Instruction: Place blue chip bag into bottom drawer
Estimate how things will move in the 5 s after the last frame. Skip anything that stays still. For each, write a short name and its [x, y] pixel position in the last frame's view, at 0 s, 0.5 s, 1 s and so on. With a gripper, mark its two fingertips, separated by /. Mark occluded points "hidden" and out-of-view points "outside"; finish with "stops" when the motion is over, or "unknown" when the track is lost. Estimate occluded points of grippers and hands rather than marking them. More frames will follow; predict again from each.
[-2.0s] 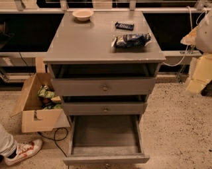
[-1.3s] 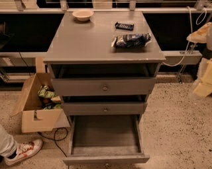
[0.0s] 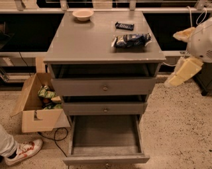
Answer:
blue chip bag: [131, 41] [131, 41] [131, 41] [131, 41] [131, 41] [131, 41] [131, 41] [131, 41] [131, 41] [135, 40] [142, 40]
robot gripper: [174, 36]/[166, 85] [165, 36]/[154, 78] [162, 33]/[150, 72] [159, 30]/[147, 68] [153, 25]/[141, 61] [148, 22]/[135, 56] [144, 21]/[130, 52] [140, 23]/[127, 51] [133, 29]/[126, 49] [135, 32]/[130, 43] [143, 30]/[136, 40]

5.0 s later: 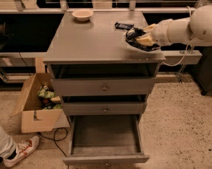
blue chip bag: [142, 40] [140, 47] [138, 53] [130, 72] [122, 91] [123, 100] [123, 111] [124, 118] [125, 125] [126, 128] [126, 130]
robot gripper: [143, 30]/[136, 40] [141, 36]/[135, 46] [140, 43]/[134, 53] [131, 62]/[126, 72] [122, 81]/[118, 92] [123, 91]/[120, 101] [123, 103]/[120, 112] [124, 110]/[121, 118] [126, 118]/[122, 125] [127, 121]/[123, 127] [126, 123]/[122, 129]

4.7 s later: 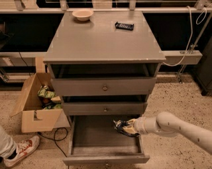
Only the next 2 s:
blue chip bag: [127, 129] [126, 130] [123, 132] [120, 135] [116, 137]
robot gripper: [127, 122]/[123, 128] [126, 124]/[122, 130] [124, 124]/[119, 132] [122, 124]/[116, 133] [120, 123]/[112, 135]

